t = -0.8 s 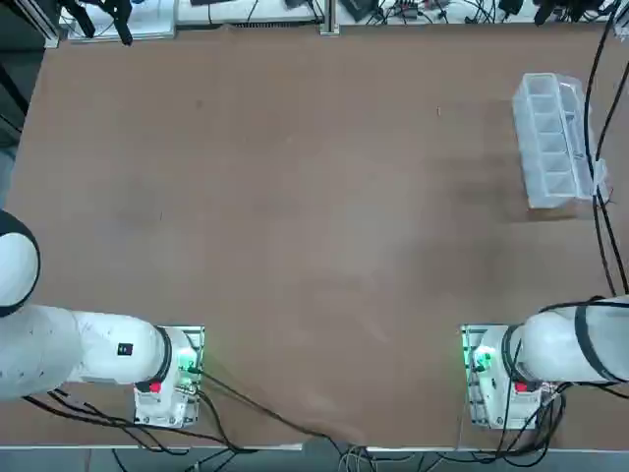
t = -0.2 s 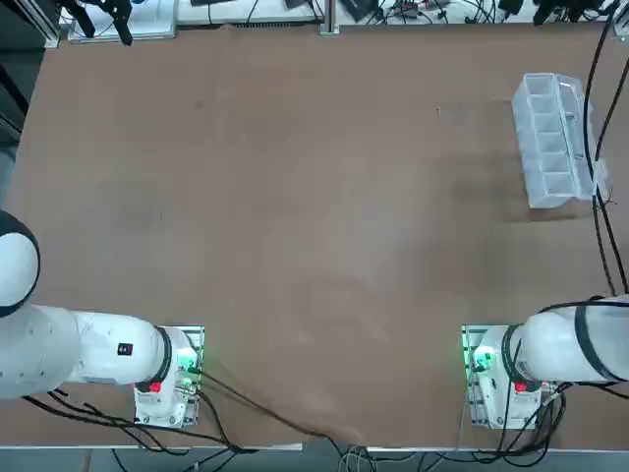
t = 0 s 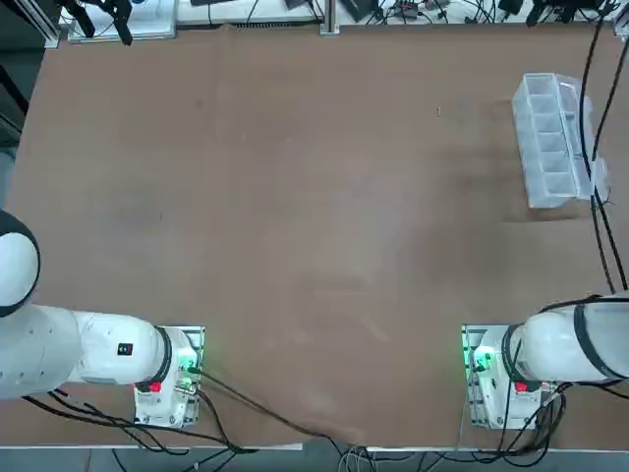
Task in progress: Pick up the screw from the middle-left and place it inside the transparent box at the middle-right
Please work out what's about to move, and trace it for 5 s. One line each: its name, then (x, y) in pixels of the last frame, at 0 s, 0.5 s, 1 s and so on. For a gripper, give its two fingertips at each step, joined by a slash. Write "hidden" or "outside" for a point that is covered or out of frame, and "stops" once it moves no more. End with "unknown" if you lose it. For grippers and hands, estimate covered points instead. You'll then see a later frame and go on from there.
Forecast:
small metal screw: (438, 111) (438, 111) (438, 111) (438, 111) (438, 111) (438, 111) (438, 111) (438, 111) (440, 113) (459, 96) (511, 84)
right gripper: (530, 26)/(566, 23) (492, 37)/(522, 34) (460, 62)/(486, 59) (440, 80)/(463, 77) (433, 95)/(454, 94) (431, 105)/(448, 104) (433, 109)/(446, 108) (436, 112)/(444, 111) (438, 113)/(443, 112) (457, 97)/(462, 96) (508, 84)/(514, 83)

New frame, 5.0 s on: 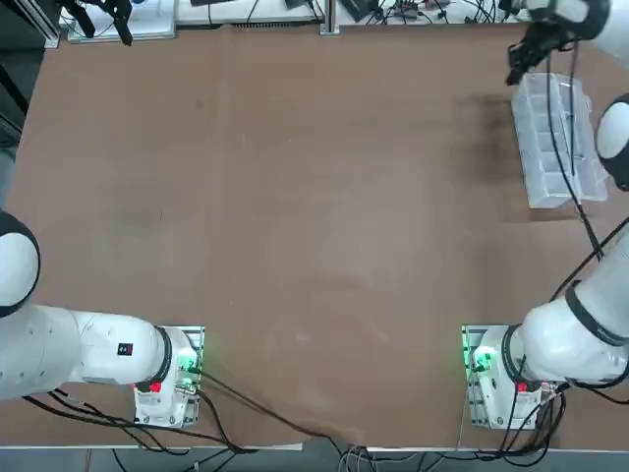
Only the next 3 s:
small metal screw: (511, 84) (537, 96) (550, 107) (550, 111) hidden hidden hidden
right gripper: (508, 84)/(514, 83) (534, 95)/(540, 94) (546, 106)/(553, 105) (544, 108)/(558, 106) (544, 86)/(568, 84) (548, 48)/(579, 47) (551, 20)/(588, 19)

